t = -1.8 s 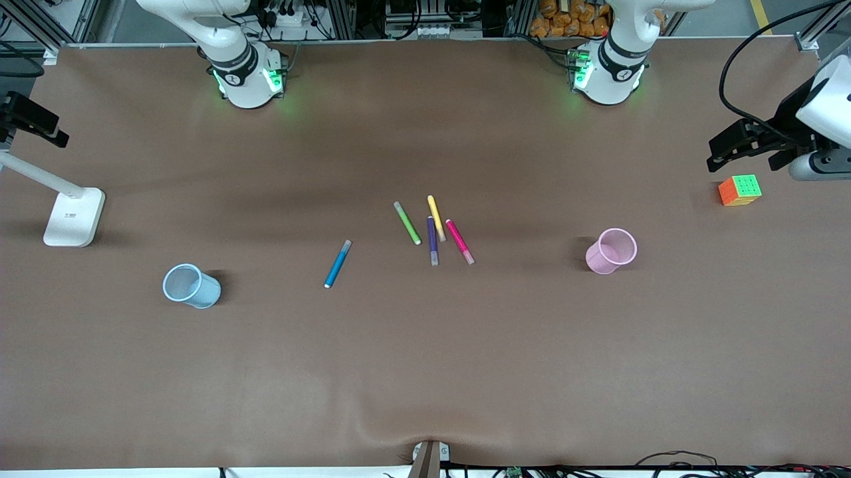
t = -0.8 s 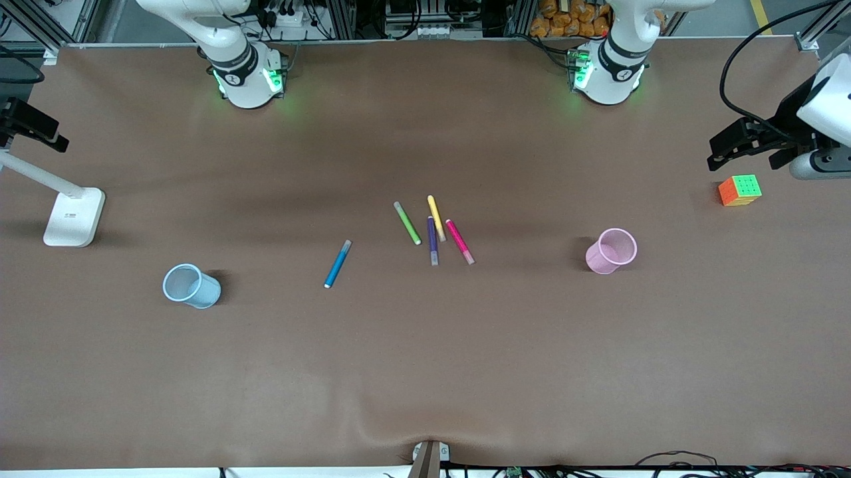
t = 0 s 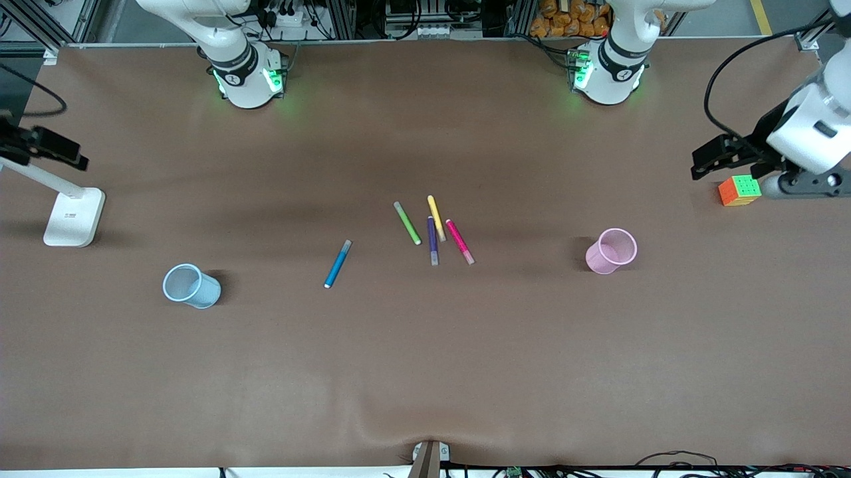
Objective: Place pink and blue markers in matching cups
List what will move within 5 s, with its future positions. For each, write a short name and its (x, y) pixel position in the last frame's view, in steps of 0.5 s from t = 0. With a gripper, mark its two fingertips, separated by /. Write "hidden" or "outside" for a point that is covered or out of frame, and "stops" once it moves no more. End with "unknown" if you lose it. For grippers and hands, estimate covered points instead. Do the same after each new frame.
blue marker: (338, 264) (338, 264) (338, 264) (338, 264) (338, 264) (338, 264) (338, 264) (338, 264) (338, 264) (336, 264) (315, 266)
robot's left gripper: (695, 179)/(751, 176) (664, 195)/(717, 192) (620, 222)/(668, 216) (563, 236)/(606, 224) (517, 243)/(555, 227) (483, 250)/(517, 232) (465, 253)/(495, 233) (446, 251)/(474, 232) (445, 254)/(472, 235) (450, 252)/(468, 239) (453, 251)/(464, 242)
robot's right gripper: (33, 162)/(87, 166) (50, 177)/(101, 181) (98, 192)/(143, 198) (145, 209)/(189, 216) (207, 236)/(247, 244) (259, 263)/(296, 271) (294, 267)/(328, 274) (303, 274)/(328, 279) (316, 276)/(335, 280) (326, 278)/(333, 280) (320, 282)/(326, 283)

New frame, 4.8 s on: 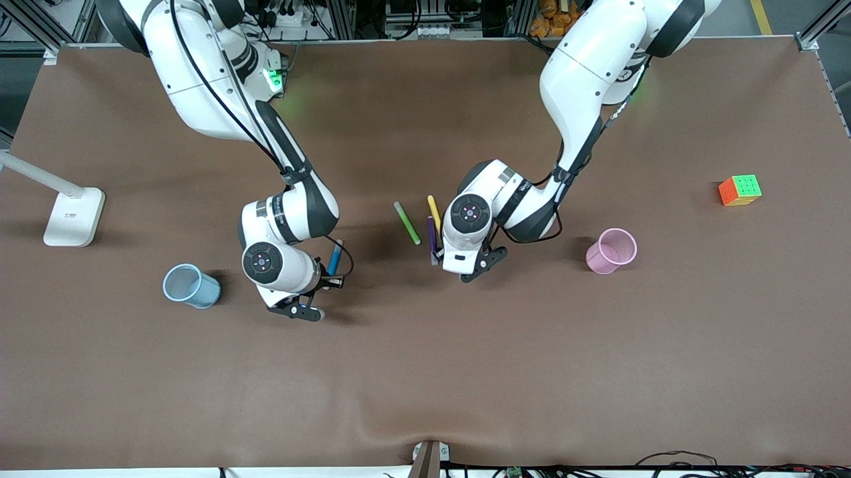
blue marker: (334, 264) (287, 270) (238, 275) (171, 283) (160, 295) (162, 300) (173, 297) (180, 294) (187, 290) stops
pink marker: hidden hidden (464, 256) (501, 254) (547, 251) (582, 244) (594, 237) (604, 230) (614, 224) (615, 228) (613, 234)
robot's left gripper: (452, 251)/(465, 241) (456, 250)/(463, 245) (471, 263)/(476, 259) (507, 262)/(512, 257) (553, 260)/(558, 255) (588, 256)/(593, 250) (597, 243)/(601, 239) (619, 233)/(623, 229) (617, 230)/(622, 226) (616, 234)/(621, 230) (615, 242)/(620, 238)
robot's right gripper: (325, 280)/(331, 281) (306, 285)/(313, 286) (231, 297)/(239, 295) (167, 302)/(174, 299) (156, 315)/(164, 311) (158, 317)/(164, 314) (169, 312)/(176, 308) (173, 307)/(180, 303) (171, 306)/(184, 300) (155, 309)/(190, 294) (149, 299)/(178, 290)

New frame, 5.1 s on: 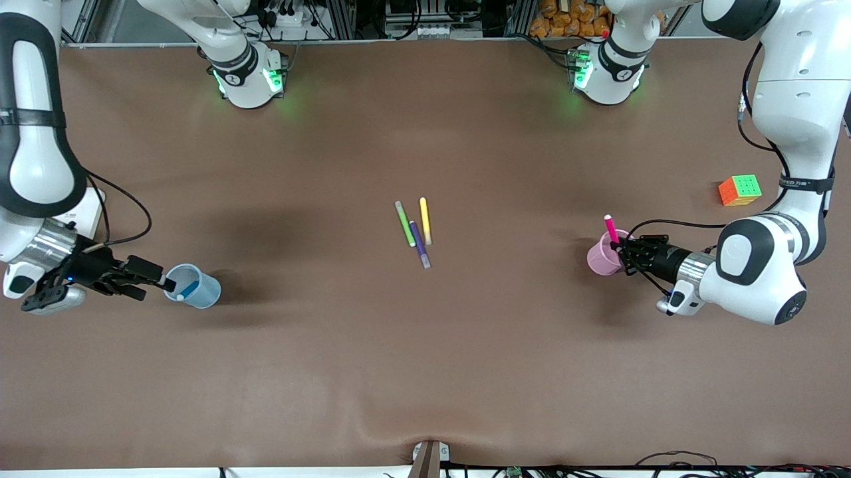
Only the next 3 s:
robot's left gripper: (615, 243)/(621, 239) (615, 257)/(636, 241) (635, 258)/(666, 239) (662, 256)/(695, 237) (682, 243)/(721, 227) (696, 227)/(743, 215) (695, 218)/(747, 209)
robot's right gripper: (146, 296)/(174, 288) (121, 288)/(153, 276) (76, 260)/(117, 247) (38, 191)/(86, 191) (30, 164)/(75, 172) (19, 166)/(71, 174) (21, 166)/(71, 173)

